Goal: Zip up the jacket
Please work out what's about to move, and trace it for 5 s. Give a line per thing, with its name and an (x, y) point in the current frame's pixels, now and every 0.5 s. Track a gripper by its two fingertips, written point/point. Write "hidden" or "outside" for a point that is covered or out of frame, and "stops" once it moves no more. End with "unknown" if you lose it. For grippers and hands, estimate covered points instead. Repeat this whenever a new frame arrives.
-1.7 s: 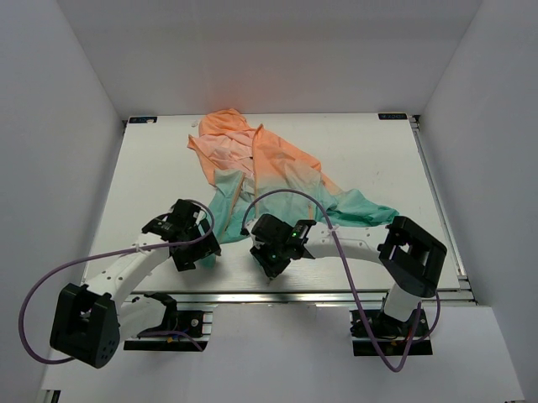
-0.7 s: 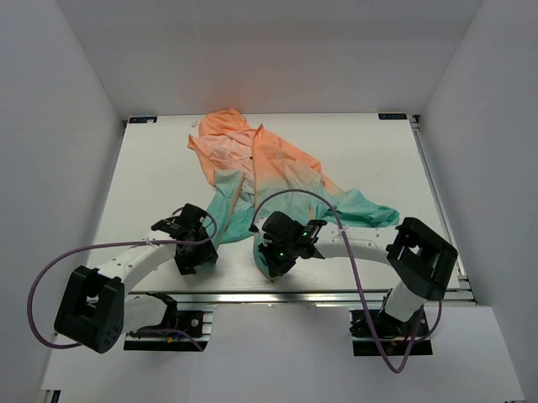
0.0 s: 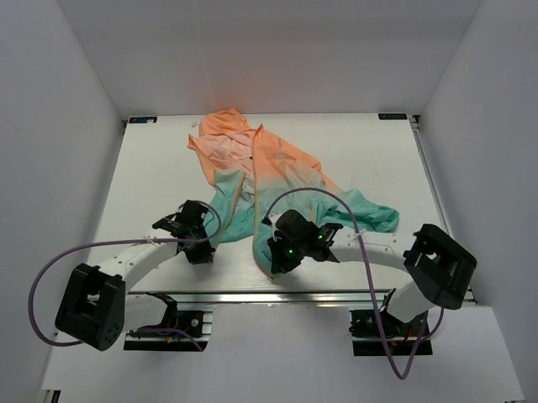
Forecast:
robot's left gripper: (211, 259)/(211, 259) (245, 249)/(245, 249) (234, 265)/(252, 260) (237, 269)/(252, 265) (244, 264)/(247, 263) (254, 250)/(254, 250) (263, 235)/(263, 235) (269, 240)/(269, 240) (264, 238)/(264, 238) (267, 234)/(267, 234) (264, 240)/(264, 240)
robot's right gripper: (273, 270)/(273, 270) (274, 258)/(274, 258) (280, 254)/(280, 254) (281, 254)/(281, 254) (283, 260)/(283, 260) (284, 237)/(284, 237) (271, 227)/(271, 227) (270, 223)/(270, 223) (279, 230)/(279, 230) (279, 232)/(279, 232) (277, 208)/(277, 208)

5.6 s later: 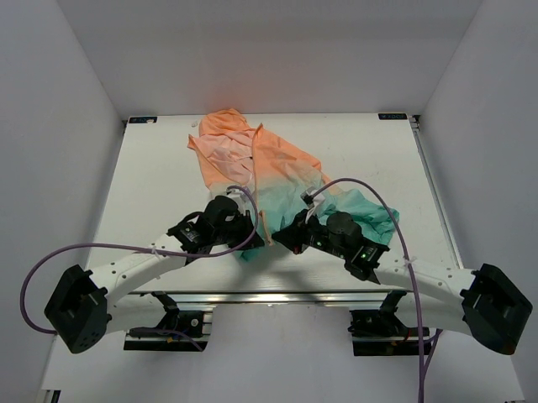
robot's left gripper: (263, 243)/(263, 243) (264, 240)/(264, 240) (263, 249)/(263, 249) (263, 249)/(263, 249) (271, 235)/(271, 235) (276, 225)/(276, 225) (270, 220)/(270, 220) (281, 235)/(281, 235) (273, 232)/(273, 232) (276, 222)/(276, 222) (276, 222)/(276, 222)
robot's right gripper: (273, 234)/(273, 234) (268, 252)/(268, 252) (268, 235)/(268, 235) (268, 228)/(268, 228) (282, 238)/(282, 238) (277, 225)/(277, 225) (272, 218)/(272, 218) (282, 209)/(282, 209) (294, 207)/(294, 207) (288, 229)/(288, 229) (290, 227)/(290, 227)

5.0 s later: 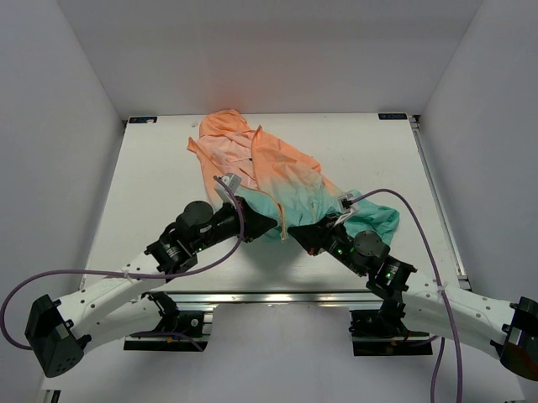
robot's left gripper: (276, 221)/(276, 221) (277, 221)/(277, 221) (278, 220)/(278, 220) (277, 223)/(277, 223) (278, 222)/(278, 222) (280, 221)/(280, 221) (282, 223)/(282, 223) (281, 227)/(281, 227) (280, 236)/(280, 236) (278, 241)/(280, 243) (277, 241)/(282, 246)
robot's right gripper: (289, 227)/(289, 227) (291, 222)/(291, 222) (292, 219)/(292, 219) (293, 219)/(293, 219) (293, 217)/(293, 217) (294, 214)/(294, 214) (295, 213)/(295, 213) (294, 212)/(294, 212) (291, 217)/(291, 217) (288, 228)/(288, 228) (285, 228)/(285, 228)

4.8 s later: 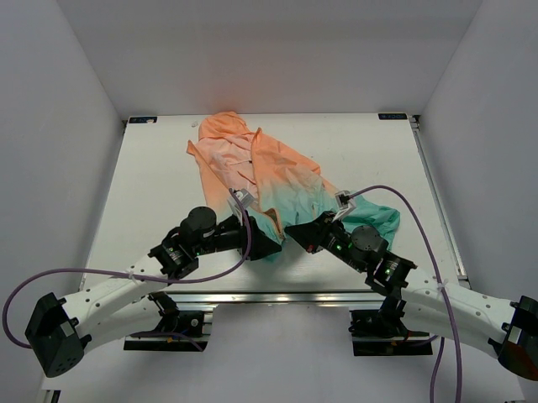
robot's left gripper: (277, 242)/(282, 247) (279, 238)/(279, 238) (279, 239)/(279, 239) (277, 246)/(277, 246) (276, 254)/(276, 254) stops
robot's right gripper: (286, 227)/(286, 227) (285, 228)/(285, 228) (288, 227)/(288, 227) (288, 228)/(288, 228) (286, 239)/(299, 236) (284, 253)/(298, 242) (278, 260)/(291, 247) (276, 258)/(286, 246) (280, 250)/(280, 249) stops

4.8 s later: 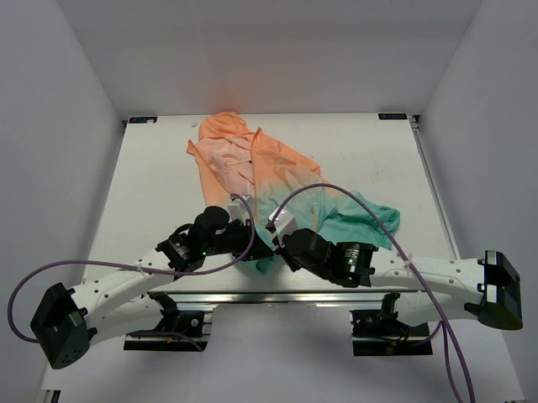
robot's left gripper: (273, 253)/(273, 253) (273, 253)/(273, 253) (272, 253)/(272, 253) (270, 249)/(270, 249) (262, 248)/(262, 248) (250, 249)/(266, 251) (260, 250)/(273, 254) (245, 234)/(268, 242) (265, 239)/(283, 255) (269, 242)/(282, 250) (275, 250)/(291, 258)
robot's right gripper: (280, 248)/(280, 247) (277, 250)/(279, 247) (278, 247)/(278, 247) (277, 238)/(277, 238) (271, 239)/(271, 239) (273, 251)/(273, 251) (270, 251)/(270, 251) (278, 241)/(278, 241) (276, 239)/(276, 239) (277, 237)/(277, 237) (278, 234)/(278, 234)

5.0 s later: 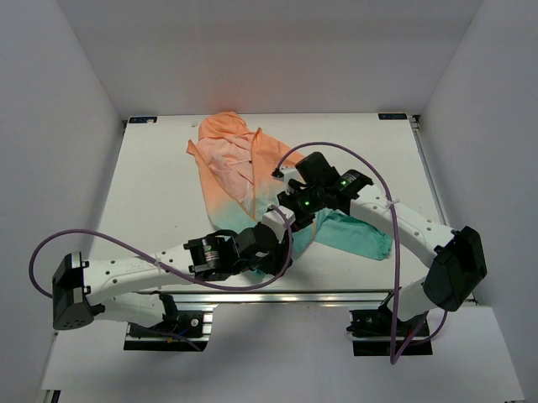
orange and teal hooded jacket: (281, 197) (281, 197) (281, 197) (280, 195) (281, 196) (286, 200) (298, 205) stops
robot's left gripper: (277, 252)/(292, 261) (271, 234)/(287, 239) (279, 233)/(279, 233) (269, 244)/(269, 244) (277, 261)/(277, 261) (266, 285)/(266, 285) (257, 310)/(257, 310) (256, 306)/(256, 306) (245, 298)/(271, 305) (227, 254)/(256, 252) (192, 201)/(217, 188)
robot's right gripper: (278, 234)/(278, 234) (277, 232)/(277, 232) (278, 228)/(278, 228) (277, 220)/(277, 220) (283, 210)/(283, 210) (290, 155)/(290, 155) (322, 112)/(322, 112) (320, 105)/(320, 105) (303, 124)/(315, 119) (317, 126)/(344, 123) (347, 192)/(373, 196)

